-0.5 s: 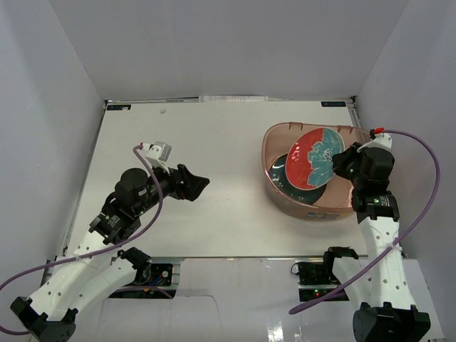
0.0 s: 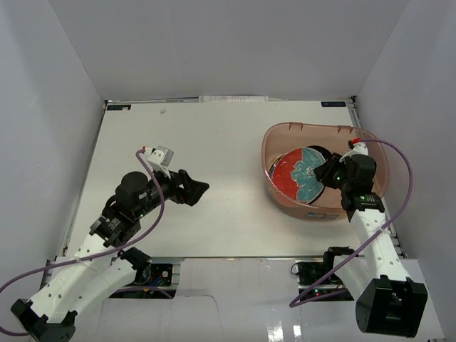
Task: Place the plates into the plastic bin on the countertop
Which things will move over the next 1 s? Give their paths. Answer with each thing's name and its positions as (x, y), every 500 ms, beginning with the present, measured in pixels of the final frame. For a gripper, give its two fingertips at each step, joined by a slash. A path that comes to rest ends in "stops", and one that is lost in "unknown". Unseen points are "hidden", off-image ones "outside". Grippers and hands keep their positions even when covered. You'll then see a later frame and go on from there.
robot's left gripper: (190, 176)/(208, 184) (190, 176)/(208, 184) (164, 175)/(181, 187)
robot's right gripper: (315, 169)/(321, 171) (316, 155)/(336, 162) (326, 170)/(350, 169)

